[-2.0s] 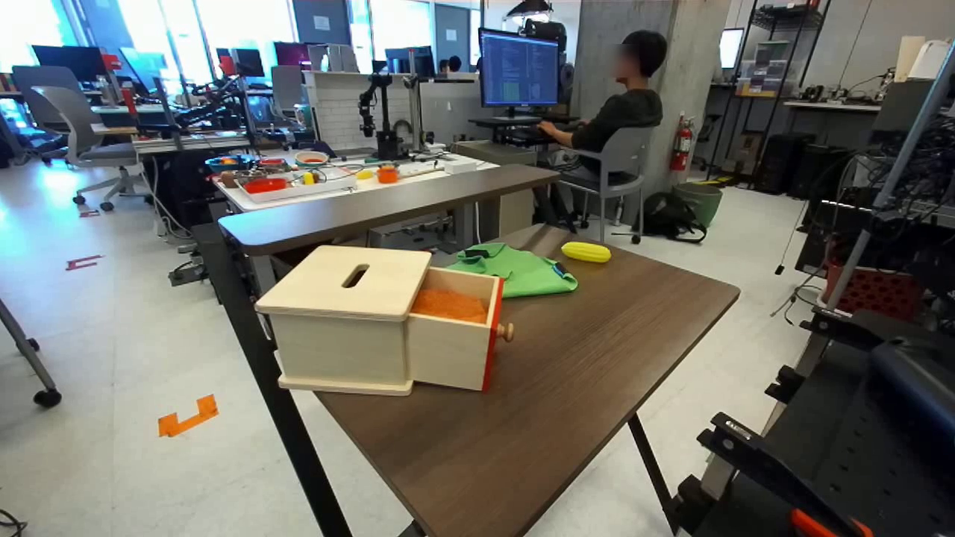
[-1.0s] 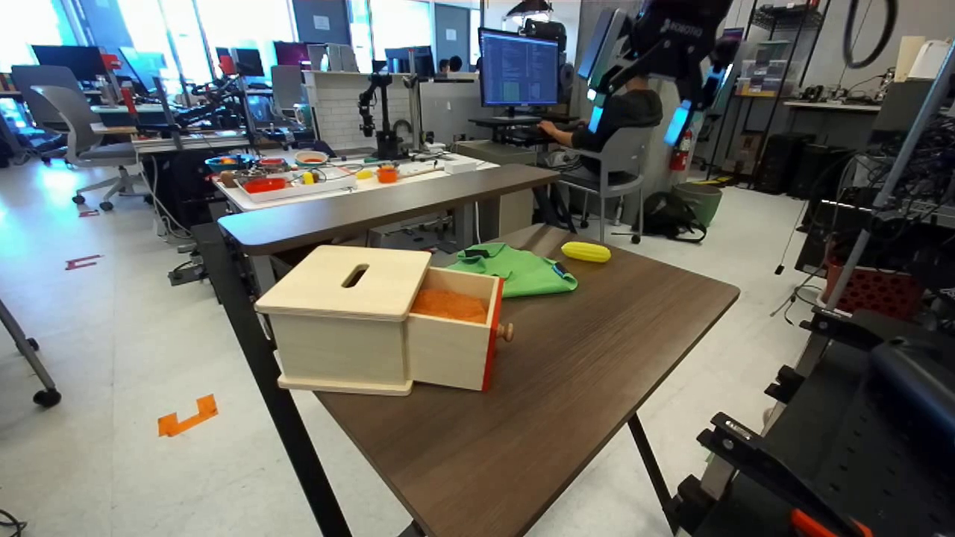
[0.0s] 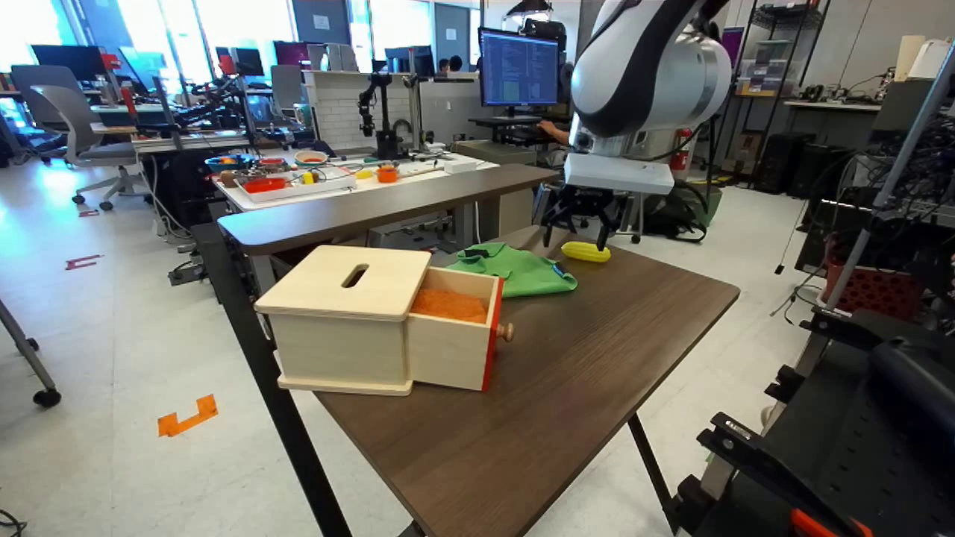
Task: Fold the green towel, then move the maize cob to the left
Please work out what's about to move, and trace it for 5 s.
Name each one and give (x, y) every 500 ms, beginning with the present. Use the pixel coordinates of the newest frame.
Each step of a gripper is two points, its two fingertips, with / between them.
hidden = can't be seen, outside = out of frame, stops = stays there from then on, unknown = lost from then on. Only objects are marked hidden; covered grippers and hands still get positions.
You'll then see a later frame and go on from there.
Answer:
green towel: (510, 270) (510, 270) (518, 270) (537, 278) (539, 279) (531, 279) (530, 284) stops
gripper: (598, 248)/(548, 245) (588, 274)/(541, 271) (578, 277)/(555, 276) (589, 286)/(587, 286) (597, 264)/(595, 264) (564, 227)/(562, 226) (530, 270)/(528, 270) (517, 290)/(514, 290) (528, 281)/(496, 279) (561, 242)/(509, 238) (612, 224)/(566, 223)

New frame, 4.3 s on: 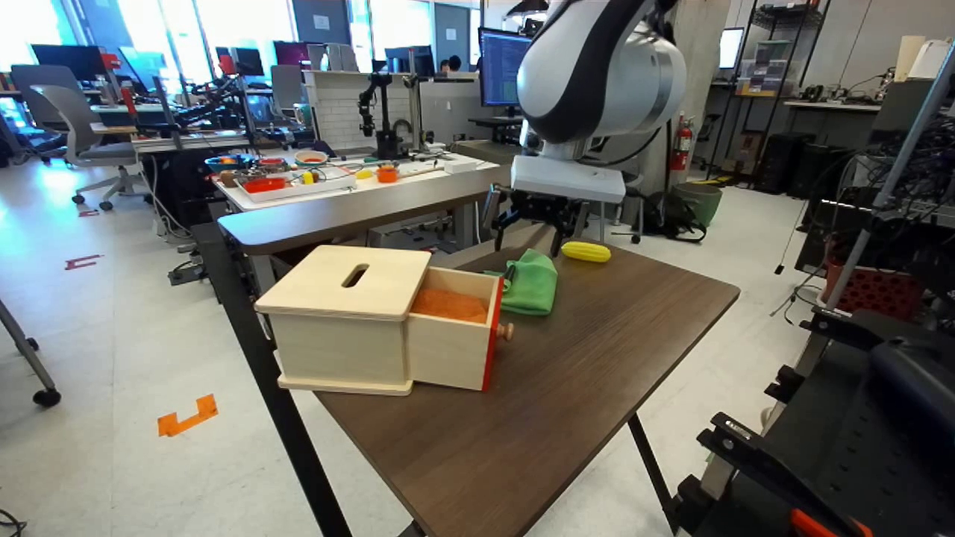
gripper: (551, 255)/(500, 250) (591, 228)/(541, 227) (652, 216)/(616, 217) (654, 213)/(620, 226) (627, 226)/(591, 240) (615, 240)/(579, 255) (603, 249)/(577, 259) (606, 243)/(578, 253) (603, 219)/(564, 229) (606, 225)/(564, 225) (619, 241)/(577, 237)

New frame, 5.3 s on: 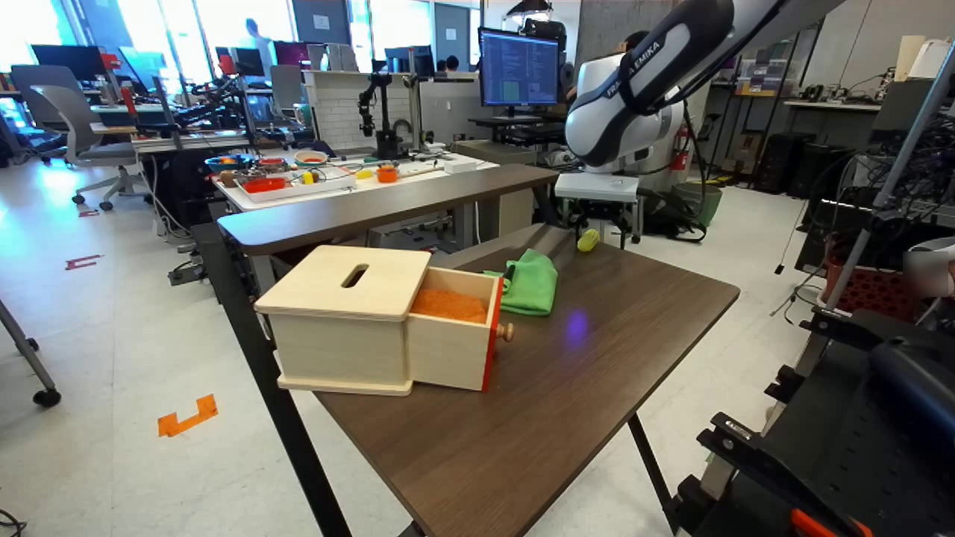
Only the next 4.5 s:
yellow maize cob: (588, 240) (595, 241) (595, 236) (596, 234) (597, 268) (632, 338) (646, 345) (638, 345) (629, 345) (622, 345)
gripper: (622, 247)/(581, 243) (606, 248)/(587, 246) (603, 242)/(589, 240) (603, 235)/(588, 234) (603, 277)/(586, 276) (638, 345)/(617, 346) (651, 351)/(630, 352) (648, 344)/(626, 343) (641, 344)/(620, 344) (652, 339)/(600, 336)

